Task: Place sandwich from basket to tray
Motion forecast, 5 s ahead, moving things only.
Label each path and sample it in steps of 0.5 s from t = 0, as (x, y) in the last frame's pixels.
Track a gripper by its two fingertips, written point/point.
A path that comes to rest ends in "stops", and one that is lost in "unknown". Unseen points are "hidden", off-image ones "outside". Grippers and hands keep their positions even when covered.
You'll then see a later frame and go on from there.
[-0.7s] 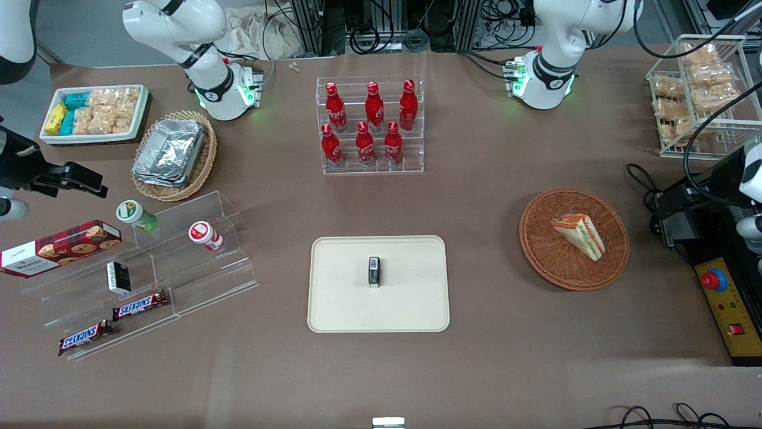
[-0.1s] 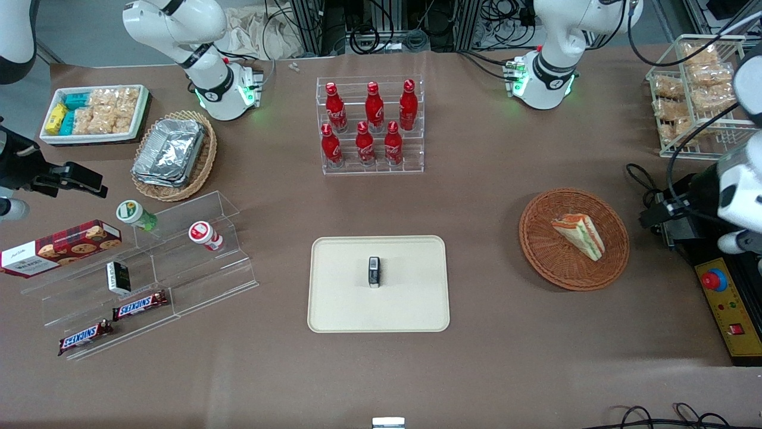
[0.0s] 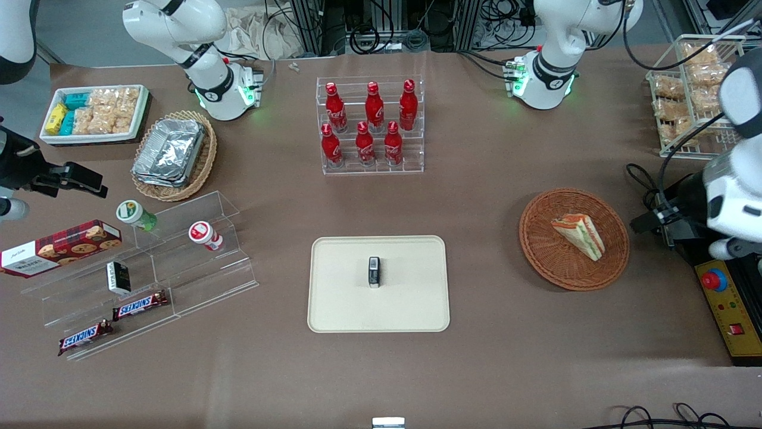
wrapped triangular sandwich: (580, 235) (580, 235) (580, 235) (580, 235) (580, 235) (578, 235) (586, 228) (621, 224) (577, 248) (507, 278) (458, 300)
gripper: (634, 231)/(671, 213) (618, 248)/(638, 221) (597, 243)/(613, 215) (581, 241)/(598, 216) (574, 241)/(592, 216) (576, 236)/(583, 226) (579, 227)/(583, 222) (623, 212)/(628, 208) (579, 231)/(586, 229) (493, 273)/(500, 272) (456, 287)/(462, 286)

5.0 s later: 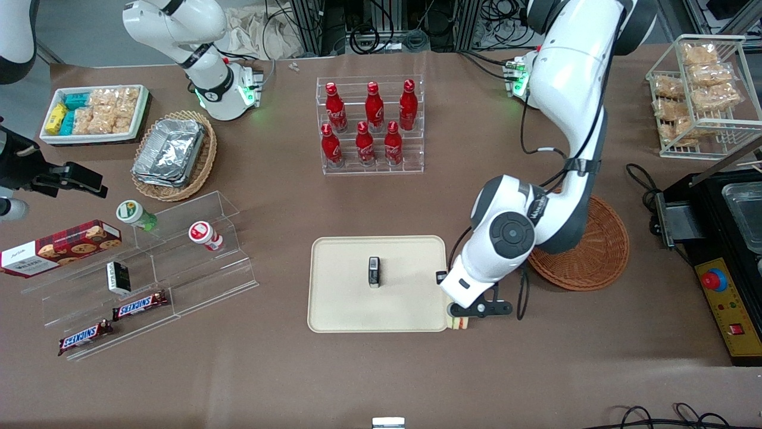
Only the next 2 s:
wrapped triangular sandwich: (456, 300) (438, 297) (433, 293) (429, 288) (429, 288)
gripper: (454, 287)/(460, 287) (435, 287)/(440, 286) (429, 283)/(435, 283) (423, 280)/(435, 278) (434, 280)/(470, 272)

